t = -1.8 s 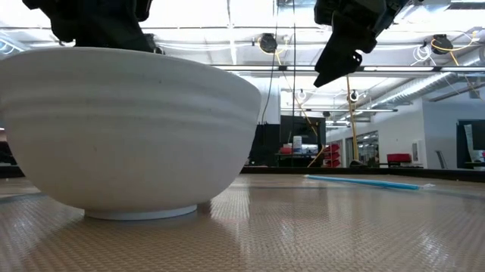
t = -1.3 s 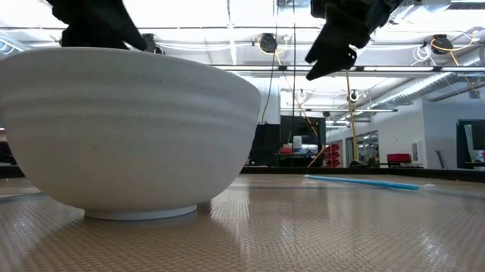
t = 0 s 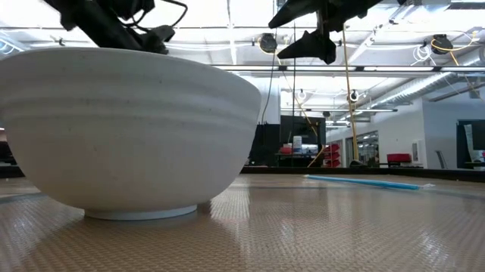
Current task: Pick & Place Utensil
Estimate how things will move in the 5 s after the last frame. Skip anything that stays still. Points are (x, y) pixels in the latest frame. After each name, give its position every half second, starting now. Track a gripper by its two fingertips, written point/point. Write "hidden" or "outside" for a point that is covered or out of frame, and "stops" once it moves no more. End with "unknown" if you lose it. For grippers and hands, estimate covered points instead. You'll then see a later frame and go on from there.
black cup: hidden hidden hidden hidden hidden hidden (277, 131) (274, 136) (273, 140) stops
robot's left gripper: (169, 103)/(179, 93) (178, 119)/(188, 108) (182, 114)/(184, 112) (190, 107)/(190, 106) (206, 94)/(207, 93) (247, 103)/(247, 103) (259, 111)/(259, 111) (260, 110)/(261, 109) (260, 110)/(261, 109) (259, 110)/(264, 107) (260, 89)/(265, 83)
robot's right gripper: (268, 32)/(277, 61) (269, 37)/(279, 63) (272, 48)/(283, 74) (276, 58)/(287, 83) (274, 54)/(285, 80) outside/(298, 32) (319, 9)/(324, 40) (321, 23)/(326, 51) (321, 23)/(326, 51) (321, 22)/(326, 51) (312, 45)/(325, 67)

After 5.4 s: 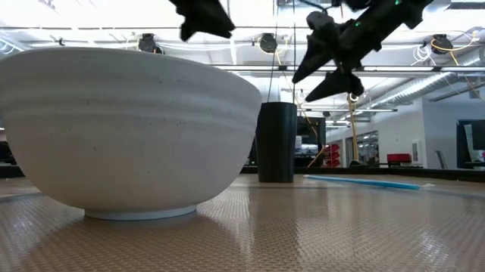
black cup: (276, 142) (276, 142) (276, 142) (276, 142) (278, 140) (279, 138) (282, 123) (284, 105) (289, 82) (303, 36) (315, 19)
robot's left gripper: (232, 37)/(235, 30) (184, 44)/(186, 37) (174, 44)/(176, 36) (172, 41)/(175, 34) stops
robot's right gripper: (291, 84)/(305, 101) (286, 90)/(295, 103) (289, 96)/(297, 102) (279, 106)/(291, 114) (283, 119)/(294, 127) (285, 122)/(288, 124) (286, 122)/(286, 122) (286, 119)/(286, 119) (293, 71)/(293, 71) (316, 24)/(316, 24) (321, 8)/(321, 8)

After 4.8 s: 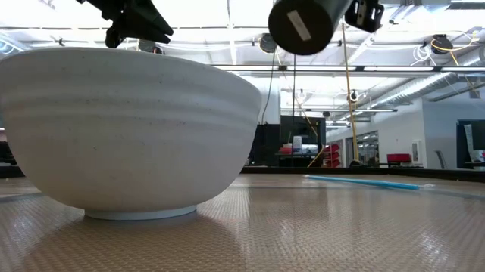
black cup: (311, 9) (321, 34) (352, 42) (344, 70) (345, 82) (347, 95) (365, 83) (369, 96) (358, 100) (358, 103) (361, 107)
robot's left gripper: (171, 41)/(174, 34) (170, 40)/(173, 33) (167, 45)/(169, 39) (163, 50)/(165, 44) (160, 54)/(162, 48) (158, 56)/(160, 50) stops
robot's right gripper: (318, 2)/(318, 2) (321, 24)/(321, 24) (337, 26)/(337, 26) (332, 57)/(332, 57) (331, 78)/(331, 78) (331, 84)/(331, 84) (355, 81)/(355, 81) (354, 79)/(354, 79) (350, 77)/(351, 78) (350, 79)/(352, 82) (340, 71)/(348, 81)

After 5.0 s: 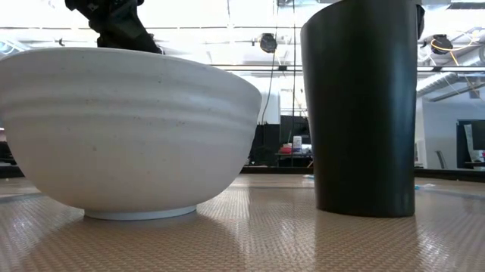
blue wrapped straw: (365, 182) (365, 182) (365, 182) (365, 182) (365, 182) (365, 182) (365, 182) (382, 182) (400, 181) (406, 180) (409, 179)
robot's left gripper: (157, 57)/(158, 52) (157, 57)/(158, 51) (158, 55)/(160, 49) (171, 35)/(174, 27) (172, 37)/(175, 29) (173, 43)/(176, 36) stops
robot's right gripper: (340, 71)/(348, 81) (337, 44)/(345, 58) outside/(328, 6) (312, 51)/(319, 55) (318, 121)/(330, 125) (314, 149)/(328, 154) (313, 172)/(327, 175) (323, 186)/(333, 186) (346, 190)/(349, 190) (359, 191)/(359, 191) (351, 186)/(351, 186)

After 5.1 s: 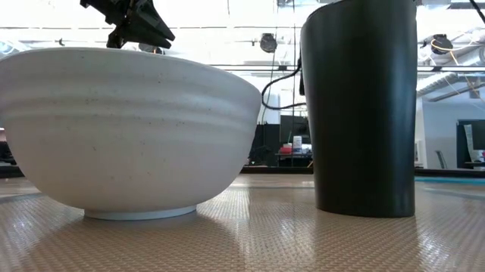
blue wrapped straw: (409, 178) (403, 147) hidden hidden hidden hidden hidden hidden hidden hidden hidden
robot's right gripper: (349, 181)/(349, 181) (326, 138)/(326, 138) (304, 85)/(304, 85) (297, 45)/(297, 45) outside outside outside outside outside outside outside

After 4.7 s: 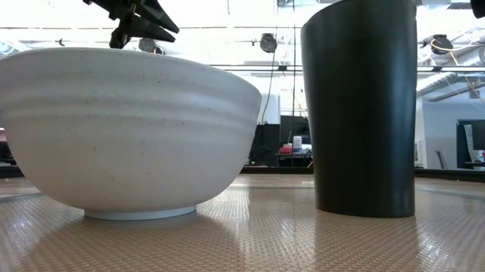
robot's left gripper: (176, 39)/(179, 32) (176, 39)/(179, 32) (176, 40)/(179, 32) (176, 40)/(179, 32) (176, 40)/(179, 32) (180, 31)/(184, 23) outside outside (182, 27)/(185, 20) (187, 24)/(187, 19) (177, 31)/(175, 26)
robot's right gripper: outside outside outside outside outside outside outside outside (401, 17)/(394, 33) (427, 11)/(410, 32) (421, 17)/(407, 37)

